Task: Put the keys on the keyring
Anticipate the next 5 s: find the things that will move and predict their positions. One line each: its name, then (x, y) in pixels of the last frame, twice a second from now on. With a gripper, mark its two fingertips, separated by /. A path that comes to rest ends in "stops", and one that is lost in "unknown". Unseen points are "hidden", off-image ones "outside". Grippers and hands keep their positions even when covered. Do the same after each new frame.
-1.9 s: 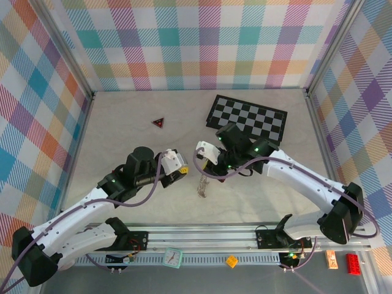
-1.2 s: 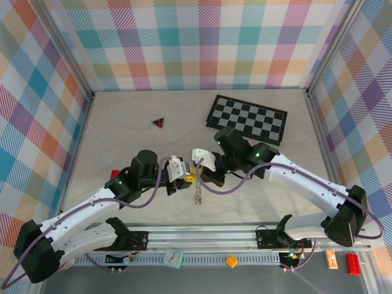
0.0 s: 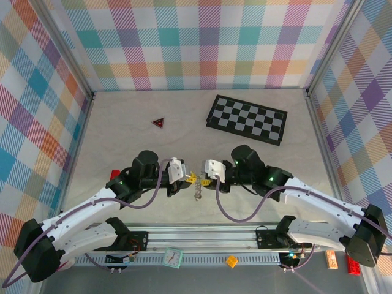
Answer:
metal keyring plate with small rings: (198, 186) (196, 187) (199, 188) (199, 187) (196, 187) (168, 170) (139, 153) (129, 148) (117, 149) (104, 152) (105, 153)
robot's left gripper: (196, 179)/(196, 179) (196, 179)/(196, 179) (196, 179)/(196, 179) (196, 179)/(196, 180) (196, 180)/(196, 180) (182, 161)/(182, 161) (135, 139)/(135, 139) (116, 134)/(116, 134) (101, 137)/(101, 137) (91, 141)/(91, 141) (93, 143)/(93, 143)
robot's right gripper: (201, 182)/(202, 175) (199, 182)/(199, 177) (199, 180)/(199, 176) (198, 179)/(198, 179) (197, 181)/(197, 178) (204, 171)/(210, 160) (184, 175)/(190, 167) (155, 176)/(162, 171) (146, 171)/(153, 166) (139, 169)/(146, 164) (150, 171)/(153, 168)

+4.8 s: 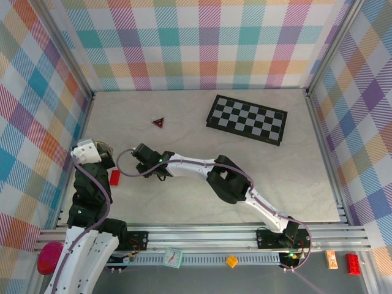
metal keyring plate with small rings: (101, 153) (110, 153) (135, 151) (144, 151) (146, 149) (144, 151) (145, 149) (145, 149) (144, 151) (156, 157) (168, 165)
key with blue tag: hidden (175, 186) (183, 187) (185, 187) (184, 187) hidden hidden (181, 189) hidden hidden hidden
robot's left gripper: (92, 143)/(92, 143) (99, 142)/(99, 142) (125, 139)/(125, 139) (140, 140)/(140, 140) (139, 138)/(139, 138) (139, 138)/(139, 138) (138, 138)/(138, 138) (138, 138)/(138, 138) (138, 138)/(138, 138) (157, 147)/(157, 147) (178, 164)/(178, 164)
robot's right gripper: (142, 169)/(146, 165) (166, 175)/(169, 172) (200, 182)/(206, 178) (187, 186)/(196, 182) (187, 189)/(194, 191) (183, 190)/(190, 194) (185, 189)/(189, 192) (188, 191)/(188, 191) (190, 187)/(191, 187) (204, 189)/(204, 189) (210, 198)/(210, 198)

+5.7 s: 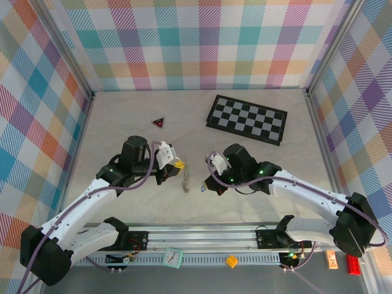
metal keyring plate with small rings: (186, 176) (196, 180) (188, 180) (194, 182) (192, 181) (191, 181) (192, 181) (193, 181) (194, 179) stops
key with blue tag: (203, 188) (201, 175) (198, 175) (197, 174) (196, 174) (196, 174) (195, 173) (195, 173) hidden hidden hidden
robot's left gripper: (184, 166)/(184, 166) (188, 172)/(188, 172) (191, 172)/(191, 172) (192, 173)/(192, 173) (192, 173)/(192, 173) (192, 173)/(192, 173) (192, 174)/(192, 174) (192, 173)/(192, 173) (192, 171)/(192, 171) stops
robot's right gripper: (205, 183)/(205, 183) (202, 173)/(202, 173) (199, 172)/(199, 172) (196, 169)/(196, 169) (197, 167)/(197, 167) (196, 172)/(196, 172) (195, 171)/(195, 171) (195, 170)/(195, 170) (196, 166)/(196, 166) stops

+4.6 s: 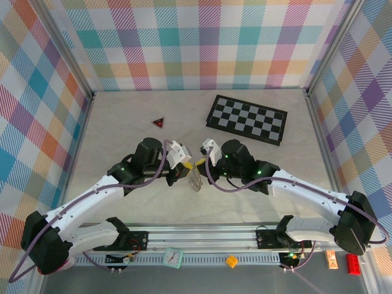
metal keyring plate with small rings: (194, 176) (195, 179) (195, 182) (195, 183) (195, 183) (195, 182) (193, 182) (195, 183) (199, 185) (200, 188) (199, 189)
key with blue tag: hidden hidden (198, 176) (198, 180) (199, 179) (199, 178) (198, 179) (199, 179) (201, 181) (202, 183) (202, 184)
robot's left gripper: (192, 168)/(192, 168) (191, 169)/(191, 169) (193, 172)/(193, 172) (193, 175)/(193, 175) (193, 174)/(193, 174) (193, 172)/(193, 172) (194, 173)/(194, 173) (194, 173)/(194, 173) (196, 177)/(196, 177) stops
robot's right gripper: (197, 164)/(197, 164) (196, 166)/(196, 166) (204, 167)/(209, 160) (200, 175)/(203, 167) (199, 170)/(203, 167) (198, 173)/(201, 172) (199, 173)/(199, 173) (198, 173)/(202, 172) (203, 176)/(205, 169) (200, 179)/(200, 174) (199, 179)/(199, 176)

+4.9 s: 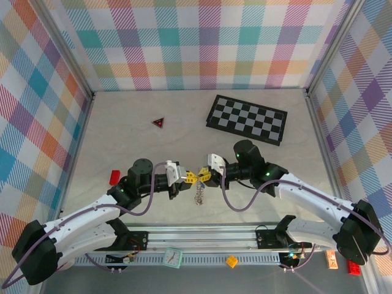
robot's right gripper: (199, 179)/(199, 176) (199, 178)/(199, 178) (197, 178)/(197, 178) (204, 186)/(205, 176) (202, 185)/(203, 177) (203, 181)/(203, 181) (202, 184)/(202, 184) (206, 183)/(207, 175) (201, 181)/(201, 176) (200, 180)/(200, 180) (203, 181)/(203, 181)

